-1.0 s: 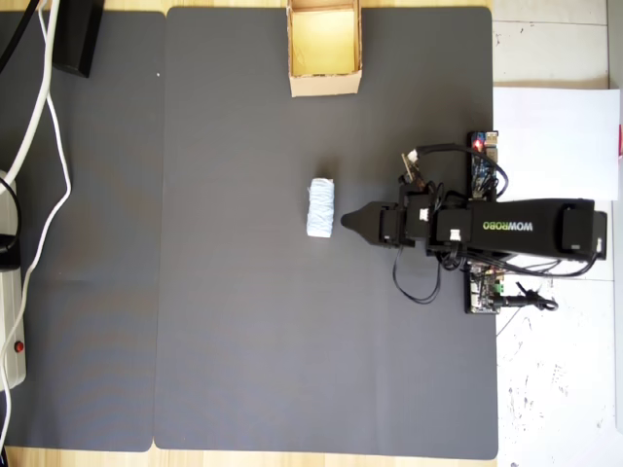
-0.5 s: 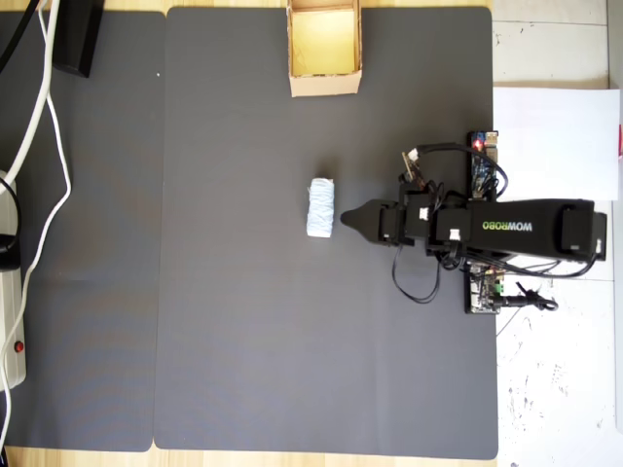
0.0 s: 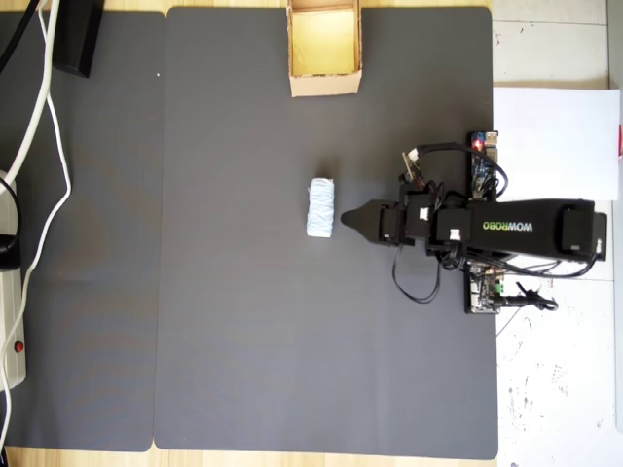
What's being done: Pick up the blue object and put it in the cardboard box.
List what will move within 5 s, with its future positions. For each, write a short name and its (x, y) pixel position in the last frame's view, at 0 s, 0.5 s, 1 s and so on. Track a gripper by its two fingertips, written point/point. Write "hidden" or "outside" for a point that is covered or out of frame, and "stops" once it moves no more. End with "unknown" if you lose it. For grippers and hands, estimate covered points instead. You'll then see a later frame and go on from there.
light blue twine spool: (320, 207) (320, 207) (320, 207) (320, 207) (320, 207) (317, 203) (315, 192) (321, 121) (326, 25) (324, 17) (323, 12)
black robot gripper: (341, 218)/(345, 219) (341, 218)/(345, 219) (328, 215)/(341, 216) (315, 211)/(338, 214) (302, 208)/(335, 211) (302, 204)/(330, 207) (302, 193)/(326, 197) (310, 117)/(331, 130) (317, 16)/(332, 40) (316, 34)/(329, 68) (318, 102)/(331, 133)

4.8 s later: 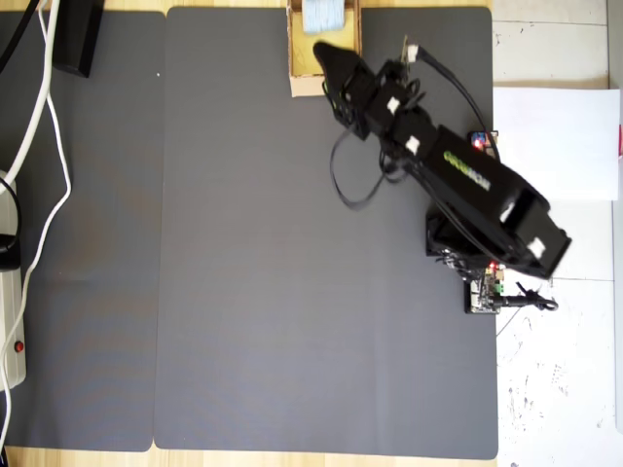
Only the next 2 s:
black robot gripper: (315, 45)/(327, 86) (321, 189)/(336, 204) (329, 198)/(340, 208) (337, 207)/(343, 212) (342, 212)/(346, 214)

